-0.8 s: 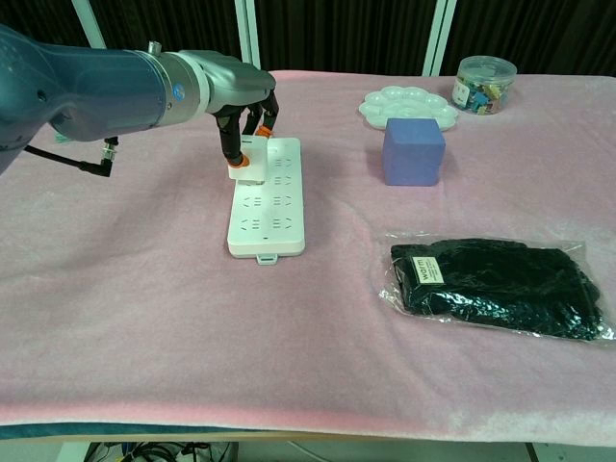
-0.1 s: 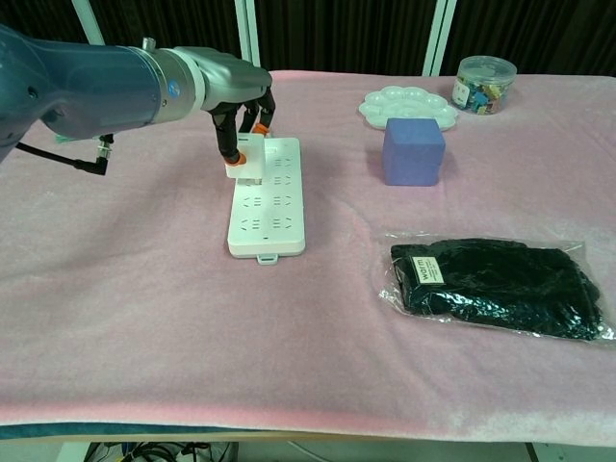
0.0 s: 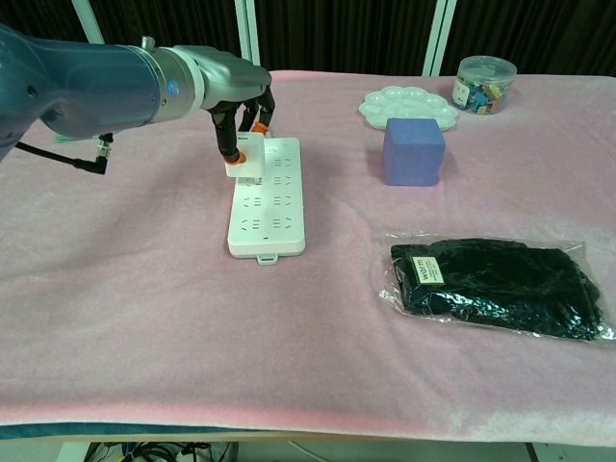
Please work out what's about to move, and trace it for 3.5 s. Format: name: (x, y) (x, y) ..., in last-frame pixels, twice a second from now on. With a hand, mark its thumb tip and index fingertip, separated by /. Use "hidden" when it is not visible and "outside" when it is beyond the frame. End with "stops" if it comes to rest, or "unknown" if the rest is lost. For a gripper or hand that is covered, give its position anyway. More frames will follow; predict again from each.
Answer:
white charger plug: (244, 155) (246, 160) (255, 162) (259, 163) (252, 164) stops
robot hand: (238, 160)/(259, 130) (239, 165)/(260, 136) (250, 167)/(271, 139) (258, 173)/(283, 149) (255, 182)/(276, 161) (256, 187)/(277, 165) (251, 184)/(280, 152) (233, 158)/(287, 85)

